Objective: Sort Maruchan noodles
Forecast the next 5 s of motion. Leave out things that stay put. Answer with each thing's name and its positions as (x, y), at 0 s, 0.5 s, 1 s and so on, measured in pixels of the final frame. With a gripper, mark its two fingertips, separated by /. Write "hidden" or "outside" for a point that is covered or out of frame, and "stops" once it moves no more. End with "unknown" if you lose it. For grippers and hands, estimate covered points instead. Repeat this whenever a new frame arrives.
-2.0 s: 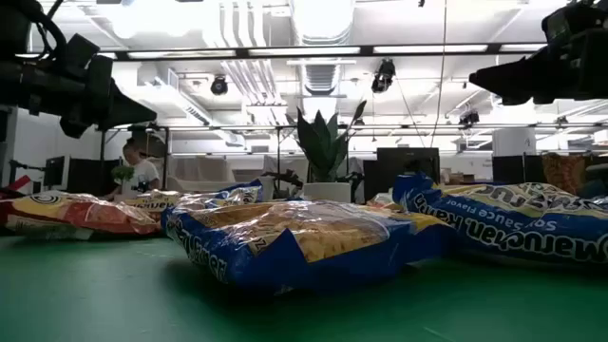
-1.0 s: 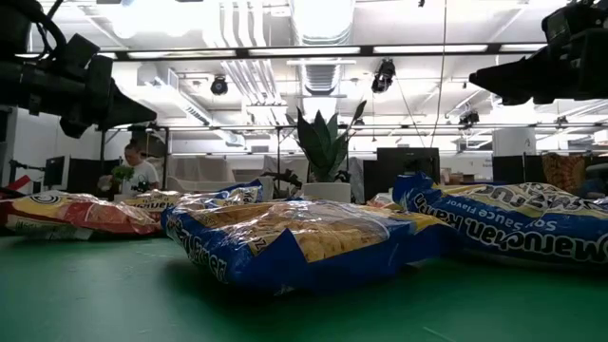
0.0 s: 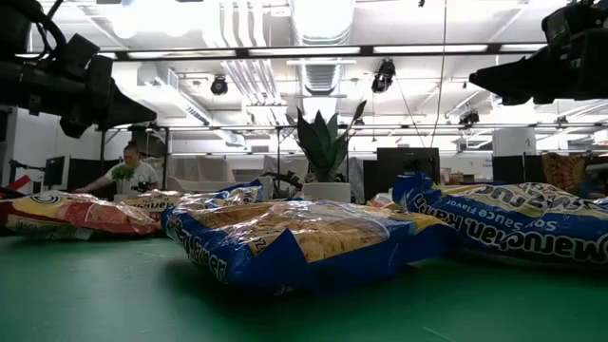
robot's left gripper: (155, 116)/(155, 116) (155, 116)/(155, 116) (155, 116)/(155, 116) (158, 109)/(158, 109) (154, 91)/(154, 91) (170, 53)/(170, 53) (250, 38)/(250, 38) (319, 96)/(319, 96) (311, 135)/(311, 135) (292, 171)/(292, 171) (272, 193)/(272, 193)
robot's right gripper: (473, 96)/(467, 98) (473, 96)/(467, 98) (473, 96)/(467, 98) (472, 94)/(467, 99) (463, 83)/(461, 92) (450, 77)/(450, 82) (435, 107)/(436, 109) (422, 132)/(424, 134) (385, 136)/(398, 148) (357, 160)/(381, 175) (340, 171)/(365, 187)

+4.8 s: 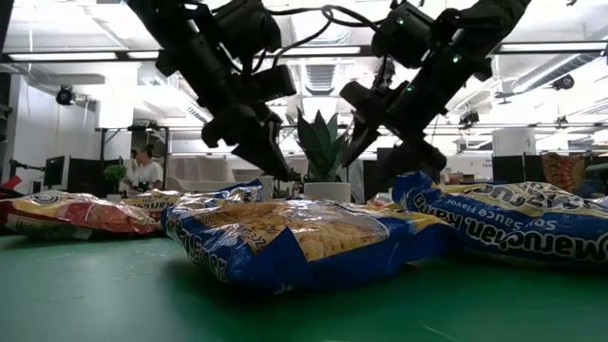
blue ramen packet: (285, 211) (285, 211) (293, 206) (291, 205) (290, 203) (286, 196) (268, 153) (217, 89) (130, 73) (60, 63) (20, 56)
blue ramen packet: (218, 207) (213, 209) (199, 213) (198, 213) (197, 213) (197, 212) stops
robot's left gripper: (286, 180)/(286, 180) (265, 203)/(265, 203) (254, 218)/(254, 218) (259, 216)/(259, 216) (258, 216)/(258, 216) (263, 199)/(263, 199) (252, 57)/(252, 57) outside outside outside outside
robot's right gripper: (347, 165)/(371, 181) (331, 180)/(355, 196) (312, 186)/(335, 206) (301, 182)/(322, 201) (283, 190)/(299, 205) (292, 184)/(292, 185) (277, 123)/(277, 123) (243, 61)/(243, 61) (160, 47)/(160, 47) (90, 16)/(90, 16) (36, 9)/(36, 9)

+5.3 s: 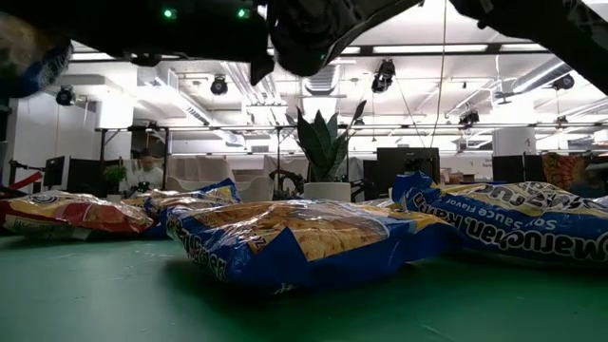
blue ramen packet: (8, 52) (0, 109) (0, 122) (0, 138) hidden hidden hidden hidden hidden hidden hidden
robot's left gripper: outside outside outside outside outside outside outside outside outside outside (213, 44)/(213, 44)
robot's right gripper: outside outside outside outside outside outside/(3, 116) (16, 105)/(50, 111) (150, 127)/(161, 127) (224, 124)/(229, 126) (330, 90)/(327, 96) (399, 44)/(394, 50)

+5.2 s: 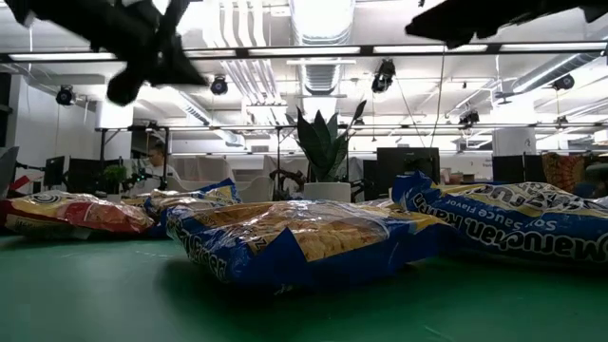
red ramen packet: (157, 206) (157, 206) (157, 206) (157, 206) (152, 208) (141, 206) (132, 203) stops
robot's left gripper: (207, 93)/(207, 93) (153, 163)/(153, 163) (140, 169)/(143, 169) (129, 190)/(152, 188) (125, 204)/(146, 204) (127, 214)/(137, 215) (145, 171)/(145, 171) (172, 148)/(172, 148) (151, 165)/(153, 165) (166, 166)/(168, 165) (152, 186)/(161, 181)
robot's right gripper: (415, 24)/(409, 30) (435, 23)/(428, 29) (434, 28)/(427, 32) (435, 33)/(429, 38) (437, 39)/(430, 44) (438, 42)/(431, 48) (438, 43)/(432, 48) (440, 48)/(433, 52) (441, 47)/(433, 53) (441, 47)/(433, 53) (444, 53)/(435, 59)

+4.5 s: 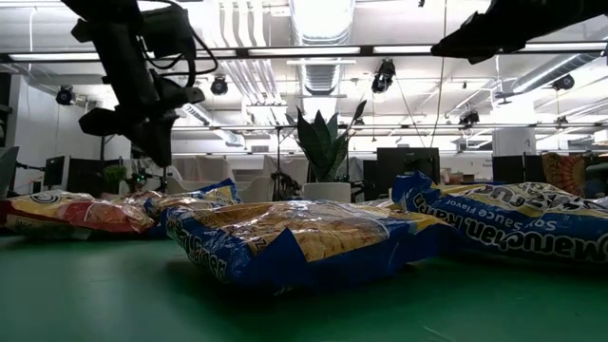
red ramen packet: (134, 206) (134, 206) (134, 206) (134, 206) (132, 208) (132, 208) (142, 183) (191, 122) (205, 151) (206, 164) (198, 177)
robot's left gripper: (166, 166)/(168, 165) (152, 186)/(161, 181) (121, 183)/(142, 176) (117, 200)/(147, 190) (112, 226)/(142, 215) (127, 221)/(133, 219) (140, 177)/(142, 176) (183, 109)/(185, 109) (201, 135)/(203, 136) (202, 152)/(204, 153) (197, 171)/(199, 173)
robot's right gripper: (441, 47)/(433, 53) (444, 53)/(435, 59) (444, 54)/(436, 60) (444, 55)/(436, 61) (444, 55)/(436, 61) (444, 55)/(436, 60) (444, 55)/(436, 60) (444, 55)/(436, 61) (444, 56)/(436, 61) stops

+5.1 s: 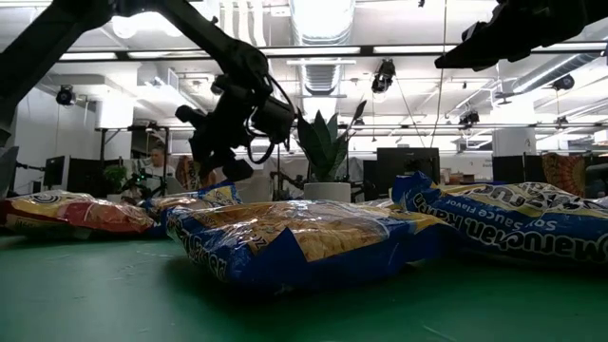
orange ramen packet: (410, 213) (410, 213) (410, 213) (410, 213) (410, 213) (421, 209) (439, 203) (442, 200) (440, 198) (432, 188) (412, 155)
robot's left gripper: (196, 172)/(199, 174) (188, 162)/(196, 172) (222, 123)/(231, 131) (364, 58)/(364, 56) (382, 71)/(382, 71) (419, 121)/(419, 121) (420, 216)/(420, 216) (404, 227)/(404, 227) (405, 226)/(405, 226) (396, 206)/(396, 206) (359, 90)/(359, 90)
robot's right gripper: (446, 60)/(437, 65) (446, 60)/(437, 65) (443, 55)/(436, 64) (456, 115)/(456, 128) (501, 160)/(505, 167) (472, 142)/(481, 156) (455, 155)/(465, 174) (431, 174)/(439, 197) (430, 188)/(436, 203) (430, 180)/(432, 187) (420, 152)/(421, 157)

